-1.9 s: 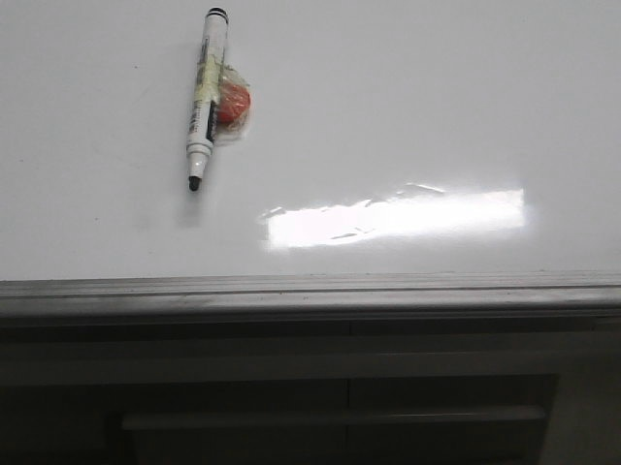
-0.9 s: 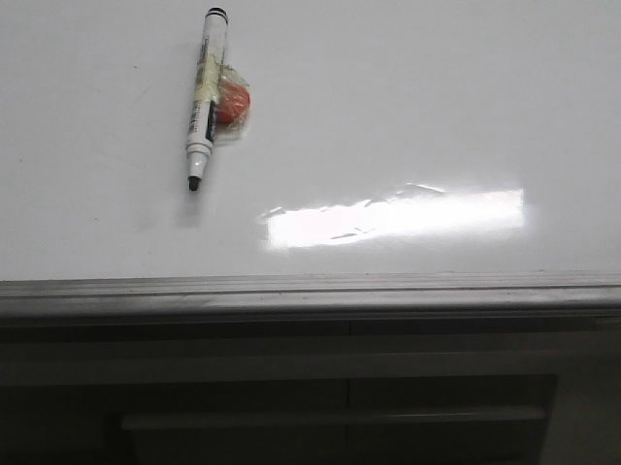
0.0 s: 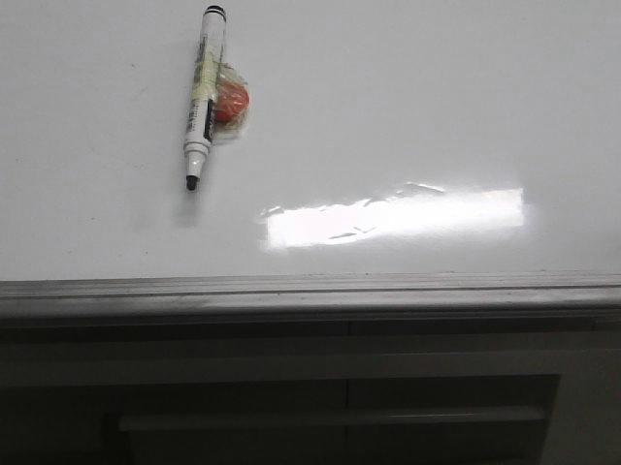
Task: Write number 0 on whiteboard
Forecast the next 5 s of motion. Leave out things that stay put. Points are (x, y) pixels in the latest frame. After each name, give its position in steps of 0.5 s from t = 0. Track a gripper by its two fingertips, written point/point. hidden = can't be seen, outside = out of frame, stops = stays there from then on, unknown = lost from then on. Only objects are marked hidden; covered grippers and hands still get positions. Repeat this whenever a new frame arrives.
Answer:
white marker with taped red magnet: (209, 99) (209, 99) (209, 99) (209, 99) (262, 94) (284, 50) (271, 19) (258, 41) (325, 23) (581, 46) (542, 9)
left gripper: outside outside (111, 21)/(54, 60) (206, 129)/(153, 148) (231, 188)/(196, 167) (214, 177)/(212, 125) (189, 159)/(213, 94) (170, 184)/(196, 115) outside outside outside
right gripper: outside outside outside outside outside outside outside (264, 79)/(231, 21) (344, 43)/(320, 7) (614, 64)/(600, 17) (555, 20)/(547, 0)

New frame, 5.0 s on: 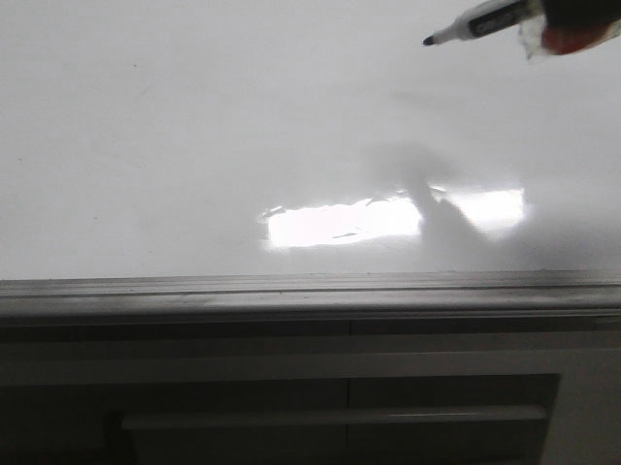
white marker with taped red magnet: (541, 9) (450, 47) (417, 90) (443, 154) (557, 146) (521, 84) (477, 95) (467, 80) (454, 16) (403, 11) (301, 13)
right gripper: (555, 19)/(547, 0) (442, 55)/(439, 34) (403, 103)/(402, 79) (429, 170)/(427, 145) (546, 165)/(543, 138) (502, 100)/(507, 74) (444, 108)/(457, 82) (430, 89)/(444, 63) outside (343, 34)/(358, 1) (277, 60)/(296, 5)

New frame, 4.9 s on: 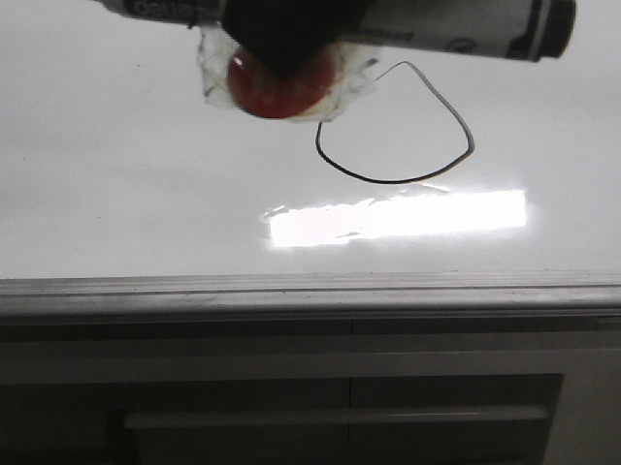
white marker with taped red magnet: (335, 16) (160, 0) (143, 0) (133, 0) (129, 0) (148, 21) (193, 71) (202, 105) (230, 98) (237, 94) (238, 98)
left gripper: outside outside outside outside outside (143, 64)/(107, 68) (209, 128)/(172, 134) (217, 164)/(180, 172) (249, 154)/(217, 162) (255, 150)/(225, 159) outside

